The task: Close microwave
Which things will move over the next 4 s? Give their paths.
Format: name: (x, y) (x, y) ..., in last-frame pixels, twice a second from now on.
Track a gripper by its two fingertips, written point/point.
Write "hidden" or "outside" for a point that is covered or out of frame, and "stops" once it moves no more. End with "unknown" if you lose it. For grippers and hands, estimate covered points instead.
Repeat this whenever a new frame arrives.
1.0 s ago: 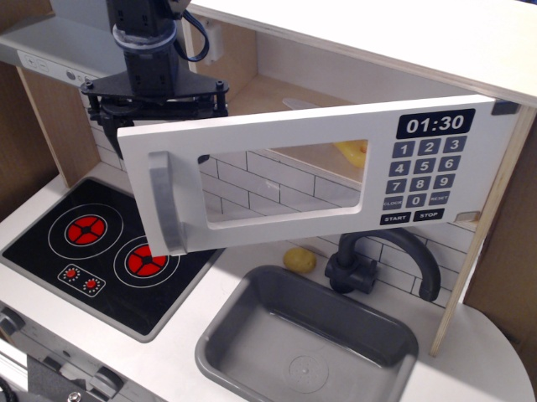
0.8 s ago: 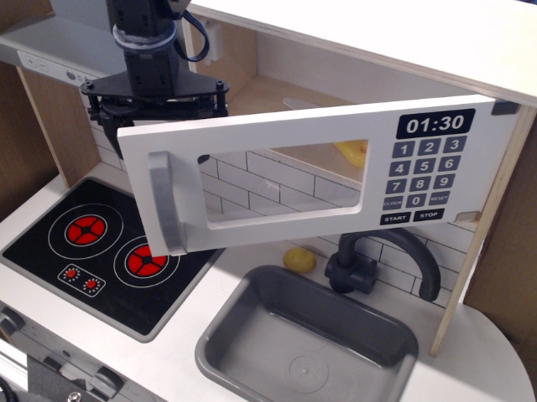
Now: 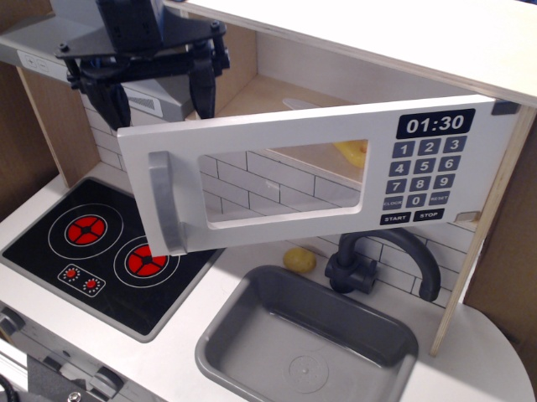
white microwave door: (321, 175) (324, 185) (325, 187) (324, 167) (325, 139) (332, 127) (336, 122) (345, 117) (347, 116)
black robot gripper: (122, 135)/(206, 123) (135, 190)/(224, 188) (168, 272)/(260, 281) (181, 242)/(265, 245) (193, 187)/(266, 183) (218, 174)/(283, 170) (237, 169)/(299, 170) (252, 156)/(312, 155) (253, 156)/(313, 157)

